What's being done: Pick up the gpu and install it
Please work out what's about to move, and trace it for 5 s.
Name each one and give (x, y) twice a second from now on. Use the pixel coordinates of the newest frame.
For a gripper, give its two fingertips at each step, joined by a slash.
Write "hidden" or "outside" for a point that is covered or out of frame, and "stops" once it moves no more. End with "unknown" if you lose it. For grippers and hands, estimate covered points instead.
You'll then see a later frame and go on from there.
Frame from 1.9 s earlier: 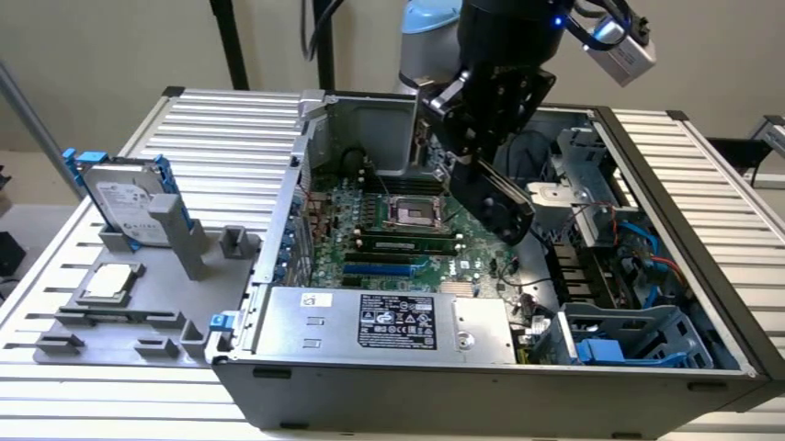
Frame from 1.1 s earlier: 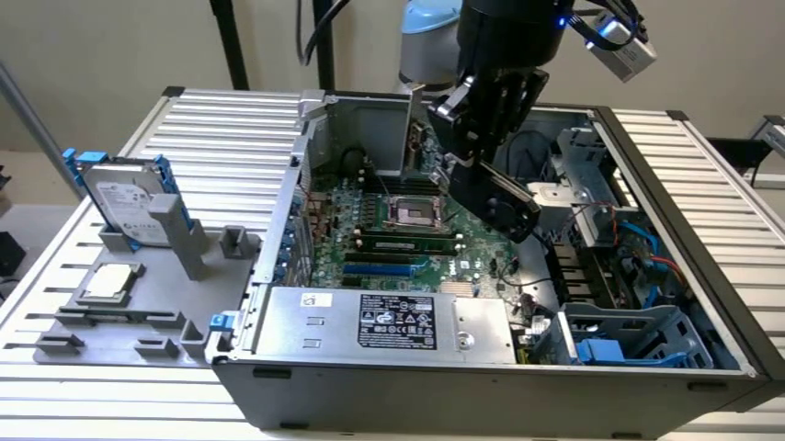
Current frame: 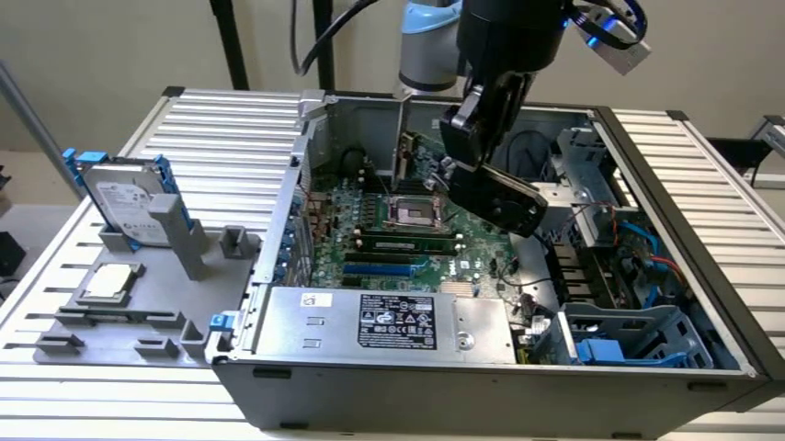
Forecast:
graphics card with black cooler: (469, 190) (468, 190) (467, 190) (466, 191) (465, 191) (462, 192) (459, 194) (443, 197) (427, 201) (410, 206) (397, 211)
gripper: (475, 173)/(467, 181) (474, 174)/(468, 183) (473, 176)/(469, 185) (472, 178)/(469, 188) (471, 180)/(470, 191) (470, 181)/(470, 192) (464, 183)/(464, 194) (449, 187)/(449, 198) (432, 193)/(432, 204) (416, 199)/(415, 210) (401, 205)/(400, 216)

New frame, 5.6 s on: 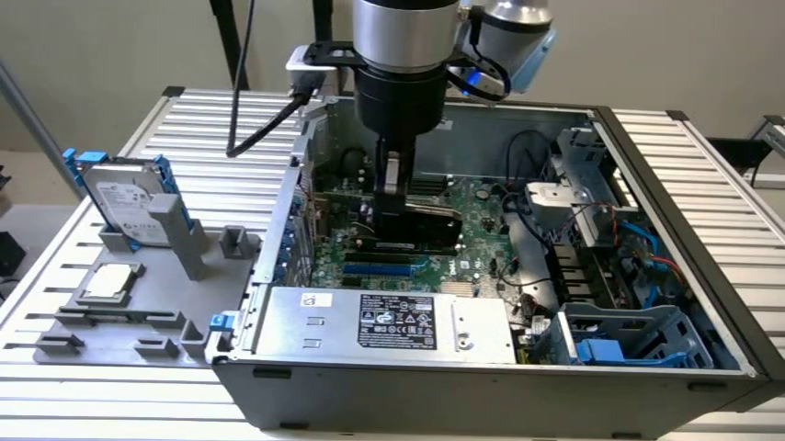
graphics card with black cooler: (386, 218) (383, 221) (380, 224) (377, 227) (374, 232) (373, 236) stops
gripper: (392, 211)/(392, 222) (392, 214)/(391, 225) (390, 216)/(389, 227) (384, 221)/(383, 232) (382, 225)/(381, 236) (380, 229)/(379, 240) (380, 231)/(379, 241) (380, 231)/(379, 242) stops

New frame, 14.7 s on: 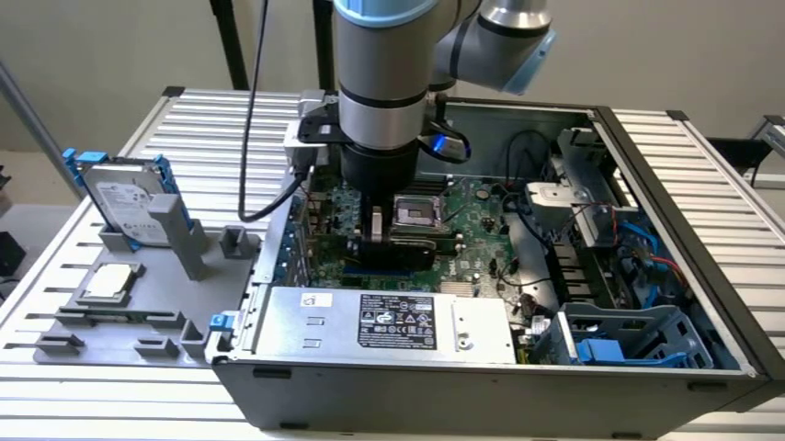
gripper: (375, 245)/(375, 255) (375, 246)/(375, 256) (375, 247)/(375, 257) (375, 248)/(375, 259) (375, 248)/(375, 259) (375, 244)/(375, 260) (375, 234)/(376, 250) (375, 232)/(375, 242) (374, 233)/(374, 234) (372, 234)/(372, 234) (368, 236)/(368, 237)

